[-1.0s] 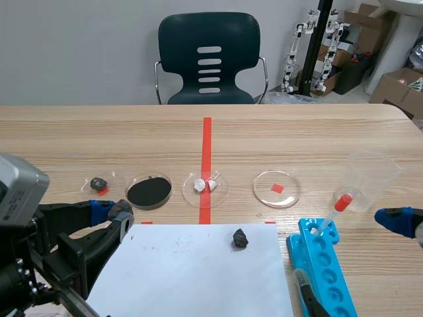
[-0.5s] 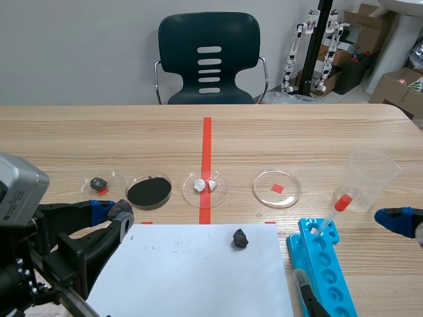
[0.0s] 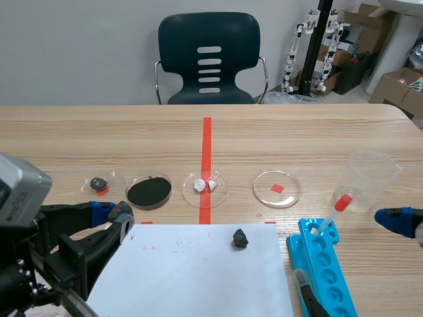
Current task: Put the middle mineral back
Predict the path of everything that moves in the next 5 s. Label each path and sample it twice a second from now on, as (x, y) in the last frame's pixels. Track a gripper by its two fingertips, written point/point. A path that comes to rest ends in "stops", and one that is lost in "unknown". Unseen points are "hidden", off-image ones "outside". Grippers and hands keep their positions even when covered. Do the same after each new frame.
dark gray-brown mineral: (121, 212) (129, 203) (161, 204) hidden hidden hidden hidden hidden hidden (184, 239) (184, 239)
robot's left gripper: (120, 213)/(128, 218) (125, 207)/(133, 212) (175, 205)/(183, 209) (183, 211)/(190, 213) (186, 233)/(193, 234) (177, 237)/(184, 239) (187, 231)/(195, 233) (184, 238)/(191, 240) (179, 236)/(196, 239) (168, 226)/(212, 234) (167, 211)/(219, 220)

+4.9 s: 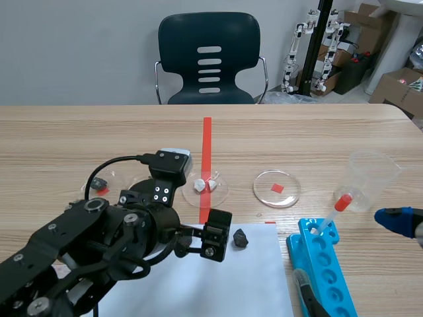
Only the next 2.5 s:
robot's left gripper: (169, 220)/(220, 228) (164, 205)/(216, 214) stops

